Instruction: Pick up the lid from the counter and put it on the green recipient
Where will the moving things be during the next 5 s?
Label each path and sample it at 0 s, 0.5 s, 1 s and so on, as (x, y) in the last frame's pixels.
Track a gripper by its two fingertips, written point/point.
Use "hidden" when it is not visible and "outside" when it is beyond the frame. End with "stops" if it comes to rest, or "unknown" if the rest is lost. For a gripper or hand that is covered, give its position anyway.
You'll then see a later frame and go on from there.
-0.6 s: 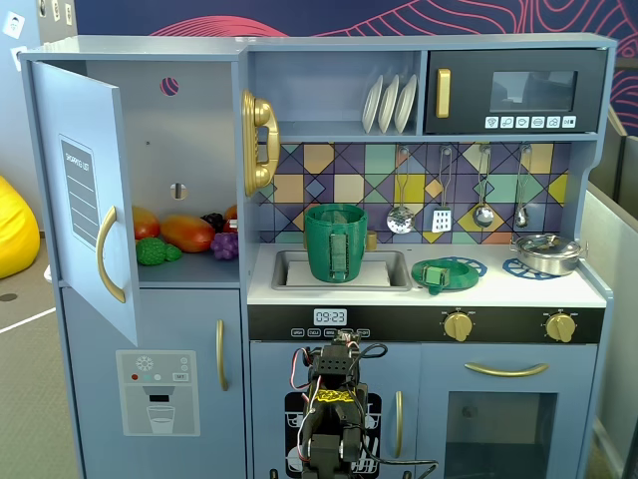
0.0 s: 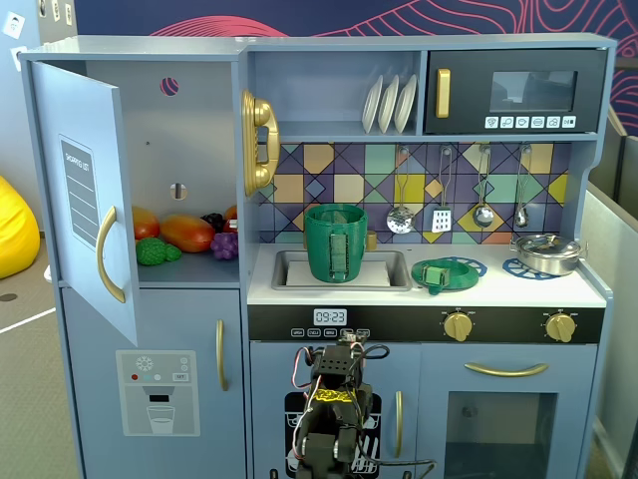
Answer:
green lid: (445, 275) (445, 275) (445, 275) (445, 275) (445, 275) (445, 275) (445, 275) (445, 275) (447, 275) (448, 252) (422, 222)
black robot gripper: (350, 352)/(356, 352) (378, 317)/(391, 319) (407, 282)/(426, 286) (419, 276)/(441, 280) (428, 271)/(452, 275) (427, 272)/(452, 276) (427, 272)/(452, 276) (428, 273)/(450, 276) (430, 273)/(448, 276) (431, 251)/(447, 254) (406, 222)/(423, 224)

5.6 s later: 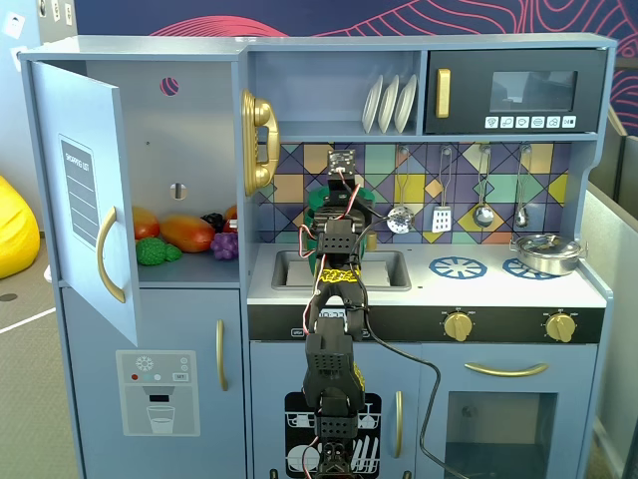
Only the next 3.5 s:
black robot gripper: (334, 203)/(351, 203) (329, 207)/(347, 207) (327, 212)/(345, 212) (326, 207)/(350, 207) (326, 216)/(351, 216) (330, 267)/(347, 267) (335, 326)/(343, 326) (336, 346)/(342, 346)

